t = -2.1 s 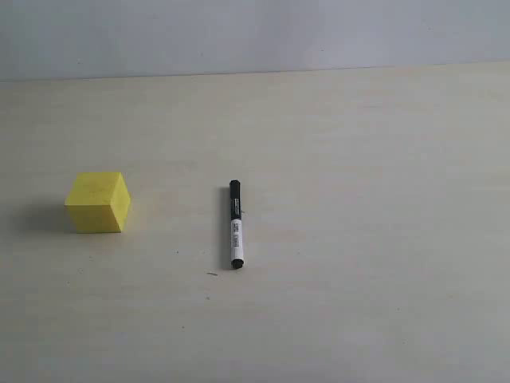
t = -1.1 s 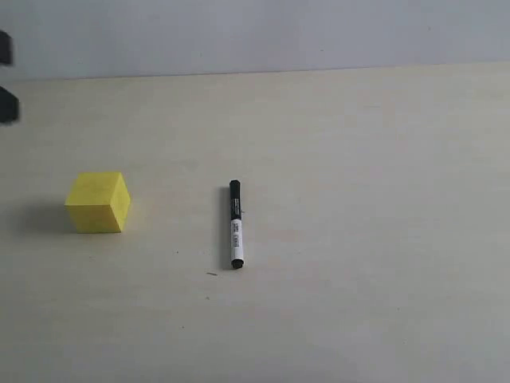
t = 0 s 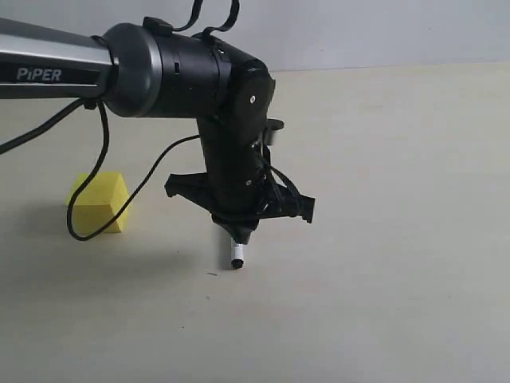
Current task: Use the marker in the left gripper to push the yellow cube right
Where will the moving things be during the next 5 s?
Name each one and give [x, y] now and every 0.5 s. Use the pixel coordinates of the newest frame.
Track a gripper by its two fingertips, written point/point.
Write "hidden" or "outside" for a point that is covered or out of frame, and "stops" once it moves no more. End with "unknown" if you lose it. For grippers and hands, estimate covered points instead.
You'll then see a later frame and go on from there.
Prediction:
black and white marker: [236, 224] [236, 224] [236, 224] [236, 224] [236, 223] hidden hidden [3, 178] [10, 200] [38, 207] [69, 202]
yellow cube: [98, 203] [98, 203] [98, 203] [98, 203] [98, 203] [98, 203] [98, 203] [98, 203] [98, 203] [133, 199] [159, 195]
robot's left gripper: [244, 241]/[245, 241] [229, 235]/[254, 240] [227, 236]/[251, 239] [227, 238]/[250, 240] [231, 242]/[247, 244] [145, 149]/[161, 157] outside outside outside [45, 207]/[39, 220] [41, 195]/[37, 208]

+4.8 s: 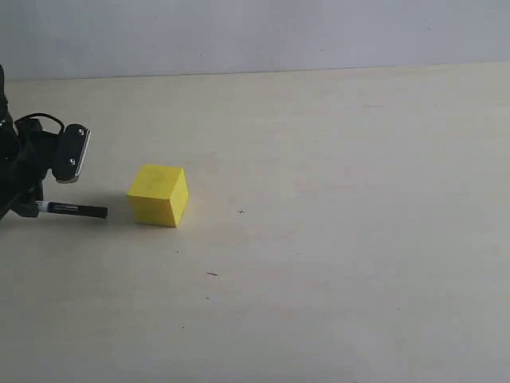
black and white marker: [57, 208] [86, 191] [105, 197] [145, 195] [190, 208] [174, 207] [183, 205] [202, 200] [233, 203] [255, 199] [276, 194]
yellow cube: [159, 195] [159, 195] [189, 198] [249, 196] [269, 198] [269, 198] [283, 198] [307, 197] [323, 197] [340, 194] [357, 191]
robot's left gripper: [39, 204]/[33, 217] [70, 187]/[66, 200] [85, 200]/[82, 213] [131, 194]/[128, 207] [171, 204]/[168, 219] [156, 204]/[153, 218] [132, 201]/[130, 214] [187, 201]/[185, 214] [236, 203]/[235, 216] [235, 207]/[234, 220] [274, 209]/[273, 223]

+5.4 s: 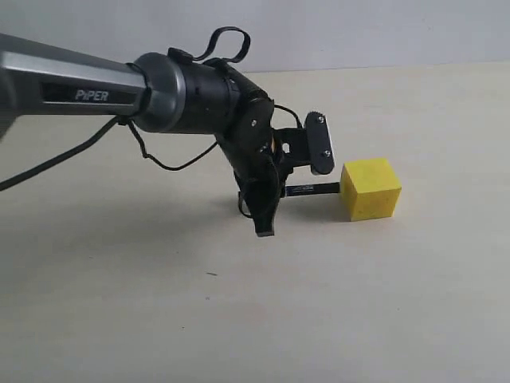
black and white marker: [293, 191] [294, 196] [295, 202] [302, 199] [263, 175] [229, 186] [231, 198] [237, 205] [237, 207] stops
yellow cube: [371, 189] [380, 189] [390, 189] [395, 187] stops
robot's left gripper: [274, 193]/[274, 206] [276, 203]/[277, 216] [285, 206]/[285, 220] [294, 192]/[296, 205] [255, 183]/[263, 195] [197, 197]/[212, 200] [229, 206]/[245, 206] [233, 222]/[247, 222] [231, 222]/[249, 222] [221, 208]/[253, 213] [304, 155]/[304, 155]

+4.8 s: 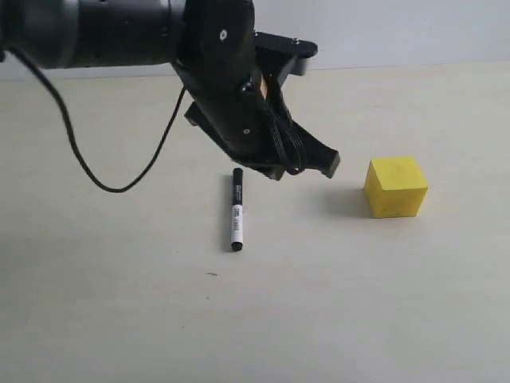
robot's left gripper: [272, 176]/[275, 177] [256, 162]/[256, 162] [184, 159]/[185, 159] [105, 123]/[106, 124] outside outside outside outside stops

